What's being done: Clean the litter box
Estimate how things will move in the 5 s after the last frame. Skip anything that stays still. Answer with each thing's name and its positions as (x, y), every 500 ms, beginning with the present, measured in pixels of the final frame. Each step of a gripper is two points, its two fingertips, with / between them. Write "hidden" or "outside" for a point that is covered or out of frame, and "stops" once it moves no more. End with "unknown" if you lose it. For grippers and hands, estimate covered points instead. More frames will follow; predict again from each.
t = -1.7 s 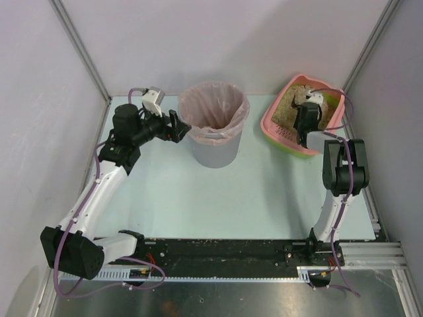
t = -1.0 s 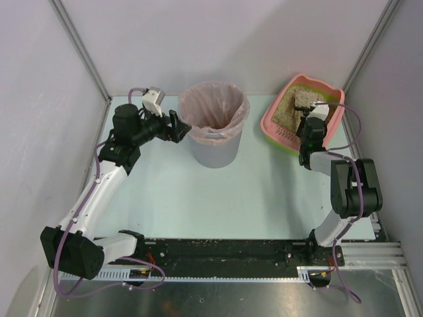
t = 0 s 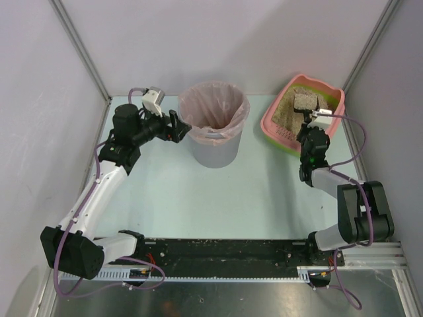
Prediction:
black slotted litter scoop: (305, 110) (305, 115) (304, 121) (304, 122) (305, 123) (306, 123) (306, 124) (306, 124) (306, 122) (306, 120) (307, 118)
robot's left gripper: (174, 119)/(191, 126) (174, 119)/(191, 126) (176, 118)/(193, 123) (172, 110)/(191, 114) (165, 112)/(185, 115) (157, 117)/(178, 118) (159, 113)/(179, 114) (160, 110)/(181, 111) (156, 105)/(177, 105) (153, 95)/(173, 95) (147, 94)/(168, 93)
robot's right gripper: (306, 122)/(310, 123) (303, 123)/(307, 124) (306, 129)/(309, 130) (301, 127)/(312, 131) (305, 115)/(321, 123) (306, 128)/(321, 135) (303, 125)/(316, 130) (300, 129)/(311, 133) (300, 135)/(303, 137) (298, 124)/(302, 125) (303, 128)/(307, 129)

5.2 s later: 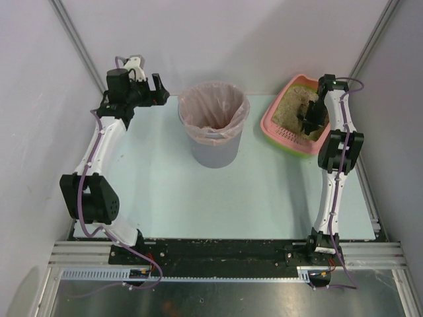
black slotted litter scoop: (307, 117) (303, 115) (293, 117) (285, 127) (287, 139) (282, 148) (275, 151) (278, 140) (276, 127) (280, 132) (284, 138)
pink litter box rim: (303, 115) (303, 115) (301, 117) (296, 128) (296, 142) (293, 153) (286, 157) (286, 155) (284, 143) stops
green tray with litter: (301, 120) (301, 120) (300, 122) (294, 132) (289, 145) (286, 151) stops
robot's left gripper: (148, 94)/(168, 94) (150, 95)/(170, 95) (152, 99)/(172, 99) (149, 114)/(169, 114) (149, 123)/(169, 124) (150, 119)/(170, 120) (150, 119)/(170, 120) (150, 119)/(170, 120) (150, 119)/(170, 120) (150, 119)/(170, 120) (152, 123)/(172, 124)
robot's right gripper: (303, 132)/(307, 133) (300, 126)/(303, 128) (285, 138)/(288, 139) (277, 155)/(281, 156) (279, 168)/(283, 168) (283, 174)/(287, 174) (274, 167)/(279, 167) (281, 161)/(286, 161) (276, 142)/(280, 142) (278, 161)/(282, 161) (285, 164)/(289, 164)

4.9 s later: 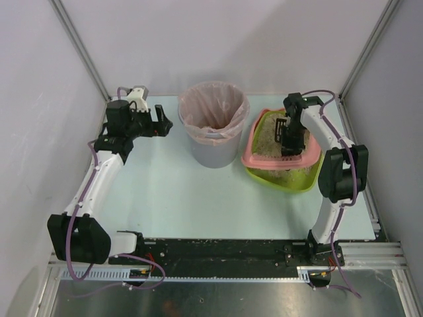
black slotted litter scoop: (284, 136) (285, 149) (283, 146) (282, 143) (286, 136) (286, 139) (288, 147) (290, 151) (293, 154) stops
pink litter box rim: (284, 139) (283, 148) (282, 147) (282, 147) (282, 147) (282, 147) (284, 142) (286, 139) (287, 142) stops
robot's left gripper: (152, 122)/(172, 123) (157, 123)/(177, 126) (162, 116)/(182, 119) (215, 122)/(234, 132) (260, 147)/(278, 158) (255, 148)/(271, 157) (251, 140)/(267, 149) (253, 143)/(268, 153) (254, 149)/(269, 159) stops
robot's right gripper: (284, 160)/(288, 161) (285, 174)/(289, 174) (281, 167)/(286, 168) (282, 166)/(286, 166) (284, 155)/(288, 156) (284, 161)/(288, 162) (281, 158)/(292, 160) (281, 146)/(294, 148) (285, 157)/(299, 159) (305, 150)/(320, 154) (313, 152)/(323, 156)

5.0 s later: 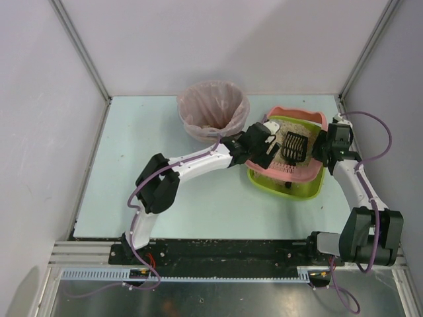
pink litter box rim: (288, 144) (291, 145) (295, 150) (293, 154) (291, 155) stops
robot's left gripper: (253, 150)/(270, 161) (253, 148)/(270, 160) (255, 146)/(271, 156) (252, 156)/(264, 164) (250, 160)/(260, 167) (249, 160)/(260, 167) (247, 156)/(264, 167) (252, 150)/(269, 163) (246, 142)/(264, 159) (239, 145)/(255, 164) (237, 143)/(252, 164)
robot's right gripper: (313, 152)/(322, 156) (320, 155)/(325, 157) (325, 165)/(329, 167) (322, 169)/(326, 171) (319, 168)/(323, 169) (319, 168)/(323, 169) (311, 163)/(328, 168) (315, 154)/(331, 160) (285, 170)/(298, 172) (284, 172)/(295, 174) (289, 163)/(293, 164)

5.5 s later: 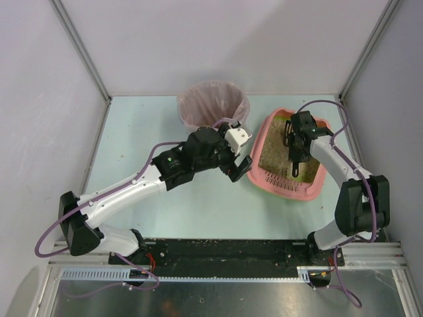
black slotted litter scoop: (293, 144) (291, 148) (288, 152) (286, 155) (288, 155) (292, 151) (291, 155) (287, 160) (285, 150) (283, 140) (283, 141)
robot's right gripper: (293, 161)/(298, 161) (291, 167)/(295, 168) (283, 169)/(292, 169) (283, 172)/(297, 174) (286, 173)/(295, 175) (292, 169)/(296, 170) (298, 172)/(302, 173) (290, 172)/(294, 172) (286, 163)/(290, 163) (287, 157)/(291, 157) (285, 163)/(289, 163)

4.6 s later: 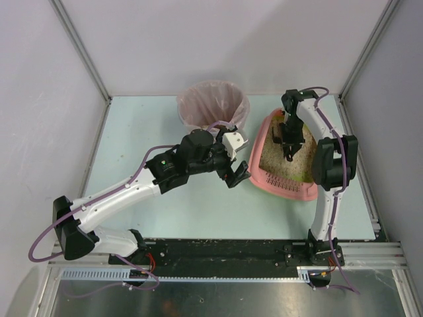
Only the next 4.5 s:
black slotted litter scoop: (282, 139) (283, 141) (285, 144) (288, 146) (287, 152) (288, 156) (288, 153) (280, 134) (255, 103) (223, 94)
robot's left gripper: (238, 152)/(250, 174) (236, 150)/(249, 172) (225, 142)/(240, 165) (175, 117)/(197, 128) (172, 117)/(194, 128) (171, 118)/(193, 128) stops
robot's right gripper: (286, 157)/(290, 157) (286, 165)/(290, 165) (287, 163)/(291, 163) (288, 169)/(292, 169) (292, 176)/(297, 176) (290, 179)/(294, 179) (291, 179)/(296, 179) (288, 162)/(292, 162) (256, 120)/(260, 119) (226, 124)/(230, 122)

